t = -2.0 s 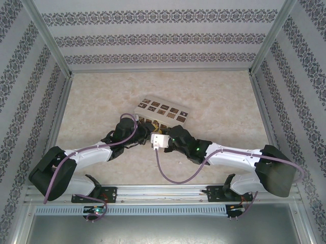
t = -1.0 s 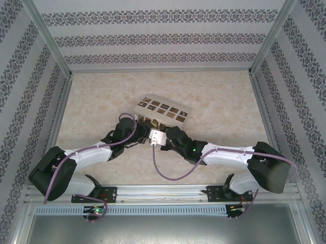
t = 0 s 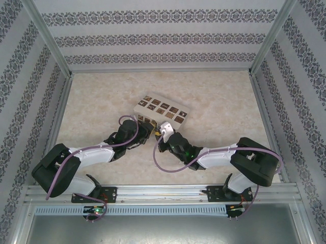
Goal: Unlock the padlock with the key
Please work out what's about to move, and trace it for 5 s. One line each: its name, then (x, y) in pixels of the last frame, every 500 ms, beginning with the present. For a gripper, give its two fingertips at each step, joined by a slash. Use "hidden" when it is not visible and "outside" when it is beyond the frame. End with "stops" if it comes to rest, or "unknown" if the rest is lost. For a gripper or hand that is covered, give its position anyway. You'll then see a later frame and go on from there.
beige box with picture squares: (161, 112) (162, 113) (162, 114) (162, 114) (164, 116) (165, 118) (166, 119) (167, 119) (166, 119) (165, 118) (163, 115)
robot's left gripper: (154, 127)/(154, 127) (155, 131)/(156, 130) (156, 132)/(156, 132) (156, 131)/(156, 131) (161, 135)/(161, 134) (161, 137)/(162, 136) (162, 137)/(162, 137) (162, 137)/(163, 136) (162, 137)/(163, 136) (161, 136)/(162, 135) (160, 134)/(161, 133)
robot's right gripper: (157, 132)/(157, 132) (158, 135)/(158, 135) (159, 137)/(159, 137) (160, 135)/(160, 135) (163, 139)/(165, 136) (167, 142)/(173, 133) (168, 149)/(172, 138) (166, 147)/(169, 135) (165, 144)/(168, 133) (164, 141)/(167, 132) (163, 138)/(166, 130)

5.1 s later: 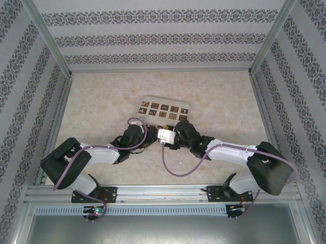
beige box with picture squares: (163, 115) (162, 117) (161, 117) (161, 117) (161, 115) (161, 113) (163, 113) (166, 114) (170, 116) (175, 117) (175, 116)
robot's left gripper: (160, 133)/(160, 133) (159, 134)/(159, 133) (157, 134)/(158, 134) (158, 134)/(158, 133) (157, 131)/(157, 131) (157, 128)/(158, 128) (159, 131)/(160, 130) (153, 135)/(157, 131) (137, 123)/(144, 121) (133, 119)/(143, 118) (130, 118)/(142, 117)
robot's right gripper: (163, 138)/(165, 130) (165, 139)/(168, 130) (162, 142)/(164, 136) (160, 139)/(161, 136) (160, 135)/(160, 135) (160, 131)/(160, 131) (162, 135)/(162, 135) (168, 138)/(168, 138) (181, 137)/(181, 137) (184, 139)/(184, 139) (181, 142)/(183, 143)

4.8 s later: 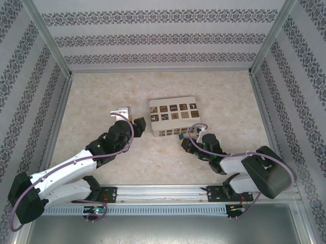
beige box with picture squares: (175, 116) (175, 116) (175, 116) (174, 116) (174, 116) (172, 113) (171, 113) (171, 114) (170, 113) (168, 112) (167, 111)
small blue padlock: (181, 136) (176, 135) hidden hidden hidden hidden (169, 132) (169, 132) (170, 132) (173, 131) (175, 130)
robot's left gripper: (132, 118)/(142, 118) (128, 117)/(142, 116) (130, 119)/(141, 116) (142, 118)/(150, 114) (147, 120)/(153, 117) (148, 121)/(154, 118) (148, 121)/(154, 118) (148, 121)/(154, 118) (147, 123)/(153, 120) stops
robot's right gripper: (182, 141)/(182, 141) (181, 139)/(185, 141) (177, 133)/(186, 135) (173, 133)/(182, 133) (170, 133)/(179, 132) (168, 130)/(175, 129) (169, 130)/(173, 129) (171, 130)/(173, 130) (173, 129)/(173, 129) (177, 127)/(177, 127) (178, 126)/(178, 126)

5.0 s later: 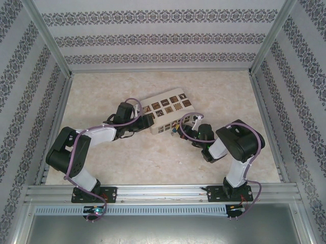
small blue padlock: (175, 130) (175, 126) (177, 119) (183, 121) (187, 131) (187, 148) (181, 152) stops
small silver key: (172, 135) (172, 130) (174, 123) (181, 125) (185, 136) (186, 154) (184, 158) hidden (187, 155) stops
robot's left gripper: (148, 125)/(153, 122) (148, 128)/(154, 125) (148, 129)/(155, 126) (140, 123)/(149, 120) (121, 121)/(133, 119) (111, 120)/(127, 119) (107, 119)/(124, 119) (106, 119)/(123, 119) (102, 119)/(121, 118) (95, 115)/(114, 113) (86, 115)/(106, 112)
robot's right gripper: (178, 126)/(178, 126) (178, 122)/(178, 122) (181, 116)/(181, 116) (188, 115)/(188, 115) (190, 128)/(190, 128) (189, 146)/(189, 146) (185, 154)/(185, 154) (184, 155)/(184, 155) (186, 145)/(190, 146) (195, 131)/(206, 131) (207, 119)/(224, 119)

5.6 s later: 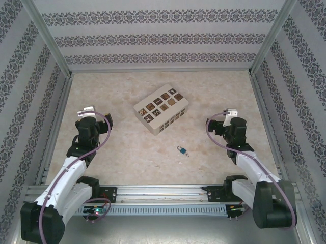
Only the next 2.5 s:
robot's left gripper: (86, 119)/(106, 115) (81, 121)/(100, 117) (86, 119)/(104, 116) (92, 117)/(109, 115) (94, 120)/(110, 119) (94, 114)/(110, 113)
robot's right gripper: (210, 119)/(228, 120) (212, 114)/(229, 114) (211, 111)/(228, 112) stops

